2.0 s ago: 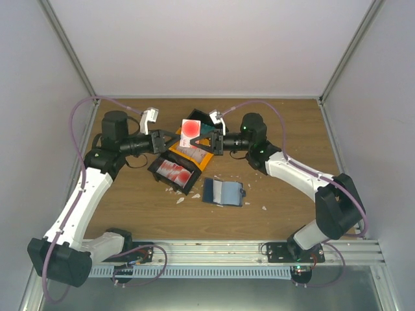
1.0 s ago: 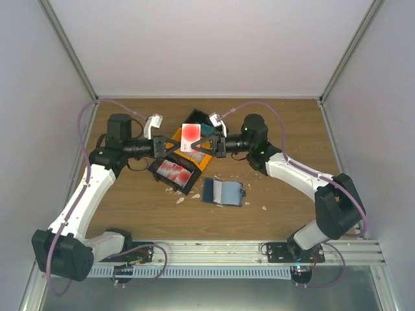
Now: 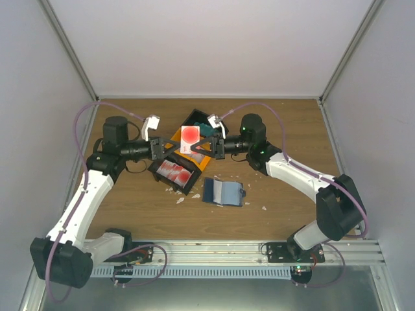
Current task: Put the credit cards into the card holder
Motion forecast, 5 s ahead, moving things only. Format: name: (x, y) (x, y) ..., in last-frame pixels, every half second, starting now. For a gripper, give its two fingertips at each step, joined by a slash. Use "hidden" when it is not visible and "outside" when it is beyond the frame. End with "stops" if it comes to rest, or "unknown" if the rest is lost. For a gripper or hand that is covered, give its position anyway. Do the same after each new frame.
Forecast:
red and white credit card: (190, 140) (189, 140) (189, 139) (189, 141) (188, 142) (185, 142) (176, 144) (176, 160) (179, 166) (188, 168) (210, 176)
red and white credit card: (190, 140) (189, 140) (189, 139) (189, 141) (189, 142) (192, 143) (199, 146) (205, 149) (207, 151) (213, 158) (227, 175)
robot's left gripper: (177, 144)/(179, 145) (177, 145)/(180, 146) (176, 145)/(179, 146) (178, 147)/(181, 147) (181, 150)/(182, 150) (176, 147)/(177, 146) (168, 149)/(169, 149) (173, 169)/(174, 169) (176, 172)/(177, 172) (179, 171)/(180, 171) (206, 184)/(207, 184)
robot's right gripper: (191, 148)/(191, 148) (191, 148)/(191, 148) (190, 148)/(190, 148) (190, 149)/(190, 149) (190, 150)/(190, 150) (194, 151)/(194, 151) (200, 153)/(200, 153) (205, 157)/(205, 157) (207, 158)/(207, 158) (212, 163)/(212, 163) (229, 183)/(229, 183)

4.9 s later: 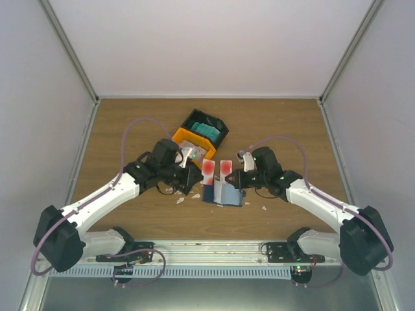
red and white credit card: (207, 172) (220, 192) (220, 191) (219, 190) (221, 188) (222, 187) (223, 189) (224, 191) (224, 191) (227, 191) (230, 190)
red and white credit card: (226, 172) (234, 190) (235, 194) (237, 193) (239, 193) (240, 192) (242, 190) (243, 188) (244, 188) (244, 189) (247, 185)
robot's left gripper: (202, 178)/(203, 178) (216, 197)/(216, 197) (217, 195)/(218, 195) (215, 194)/(216, 194) (217, 193)/(217, 193) (217, 195)/(217, 195) (219, 196)/(219, 196) (220, 196)/(220, 196) (220, 196)/(220, 196) (224, 195)/(224, 195) (227, 195)/(229, 194)
robot's right gripper: (226, 179)/(226, 179) (235, 196)/(235, 196) (237, 201)/(237, 201) (239, 199)/(239, 199) (240, 198)/(240, 198) (240, 198)/(240, 198) (240, 198)/(240, 198) (243, 195)/(243, 195) (245, 196)/(245, 196) stops

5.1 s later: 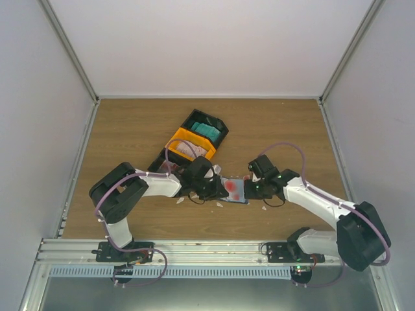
robot's left gripper: (226, 196)/(228, 195) (224, 197)/(229, 196) (225, 196)/(231, 196) (217, 193)/(230, 194) (221, 192)/(233, 192) (224, 192)/(234, 192) (227, 189)/(236, 190) (229, 187)/(239, 189) (225, 185)/(234, 187) (227, 191)/(230, 192) (226, 190)/(228, 191)

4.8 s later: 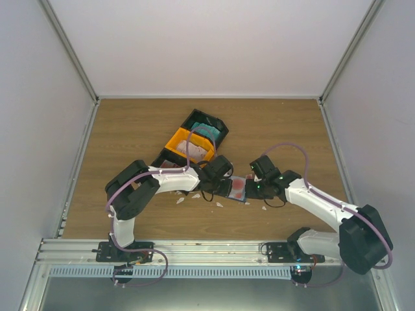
red and white credit card: (237, 188) (237, 187) (236, 187) (235, 186) (232, 184) (226, 183) (221, 183) (219, 184) stops
red and white credit card: (249, 183) (248, 183) (247, 185) (246, 185) (241, 182) (234, 180) (229, 179) (233, 179) (237, 179) stops
robot's left gripper: (227, 191)/(229, 191) (226, 190)/(228, 191) (226, 190)/(228, 191) (225, 190)/(227, 190) (223, 190)/(226, 191) (221, 184)/(224, 184) (214, 176)/(218, 177) (217, 181)/(224, 183) (214, 185)/(220, 186) (208, 182)/(216, 184) (203, 185)/(210, 187)
robot's right gripper: (248, 192)/(249, 192) (247, 192)/(247, 192) (245, 191)/(245, 191) (243, 192)/(243, 192) (237, 187)/(237, 187) (232, 186)/(232, 186) (227, 186)/(227, 186) (235, 185)/(235, 185) (237, 190)/(237, 190) (239, 186)/(239, 186) (234, 185)/(234, 185)

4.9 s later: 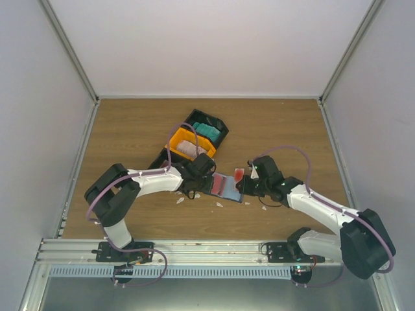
red and white credit card: (239, 178) (235, 184) (233, 187) (231, 187) (228, 187) (226, 186) (223, 184) (222, 182) (221, 181) (236, 173) (230, 169)
robot's left gripper: (203, 184)/(212, 186) (205, 187)/(210, 188) (207, 191)/(212, 192) (206, 191)/(210, 192) (206, 192)/(210, 193) (205, 191)/(209, 192) (206, 192)/(209, 192) (206, 192)/(209, 193) (206, 192)/(209, 193) (211, 183)/(219, 184) (214, 175)/(225, 176)
robot's right gripper: (237, 186)/(237, 186) (229, 192)/(229, 192) (233, 194)/(233, 194) (232, 193)/(232, 193) (229, 194)/(229, 194) (228, 191)/(228, 191) (224, 189)/(225, 189) (221, 188)/(221, 188) (221, 187)/(221, 187) (236, 179)/(237, 179) (228, 176)/(228, 176)

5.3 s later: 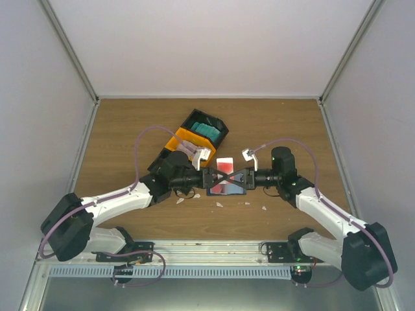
red and white credit card: (225, 170) (224, 170) (217, 179) (221, 180) (225, 179) (227, 181) stops
robot's left gripper: (221, 175)/(226, 175) (221, 174)/(222, 174) (215, 182)/(216, 182) (222, 182)/(223, 182) (224, 182)/(225, 182) (226, 184)/(226, 184) (228, 185)/(229, 184) (230, 187)/(232, 187) (228, 189)/(235, 189) (222, 190)/(234, 190) (220, 188)/(227, 189)
robot's right gripper: (226, 178)/(226, 178) (225, 179)/(227, 178) (231, 180)/(241, 180) (240, 191)/(249, 190) (240, 191)/(247, 191) (242, 190)/(245, 190) (243, 190)/(245, 190) (242, 191)/(244, 191) (242, 191)/(244, 191) (239, 190)/(242, 190) (238, 187)/(244, 187)

